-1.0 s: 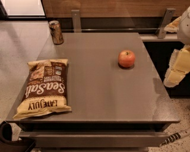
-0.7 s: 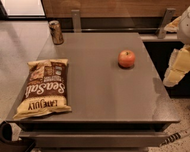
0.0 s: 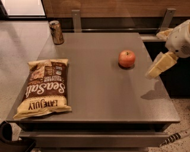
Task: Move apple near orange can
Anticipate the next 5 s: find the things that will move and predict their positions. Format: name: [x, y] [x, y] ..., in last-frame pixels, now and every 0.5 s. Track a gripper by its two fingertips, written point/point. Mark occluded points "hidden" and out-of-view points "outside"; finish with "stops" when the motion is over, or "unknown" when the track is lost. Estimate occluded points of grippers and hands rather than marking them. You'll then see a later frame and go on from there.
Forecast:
red apple: [127, 59] [127, 59] [127, 59] [127, 59] [127, 59] [126, 59] [124, 52] [122, 41] [120, 31] [106, 22] [90, 20]
robot gripper with yellow fingers: [148, 77]/[157, 35] [134, 76]/[149, 46] [126, 75]/[143, 52] [122, 71]/[138, 51] [118, 67]/[133, 50] [118, 64]/[129, 51] [116, 56]/[126, 45] [114, 45]/[124, 34] [112, 34]/[122, 23] [98, 24]/[108, 15] [83, 22]/[92, 15]

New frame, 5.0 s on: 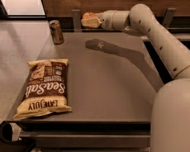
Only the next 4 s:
red apple: [90, 20] [81, 29] [73, 37] [66, 42] [65, 43] [63, 44] stops
robot gripper with yellow fingers: [83, 22]/[92, 15] [74, 30]/[83, 23] [66, 38]/[75, 31] [59, 44]/[68, 37] [58, 45]/[66, 38] [56, 46]/[65, 38] [56, 46]/[64, 39] [55, 48]/[66, 38] [54, 50]/[67, 37]

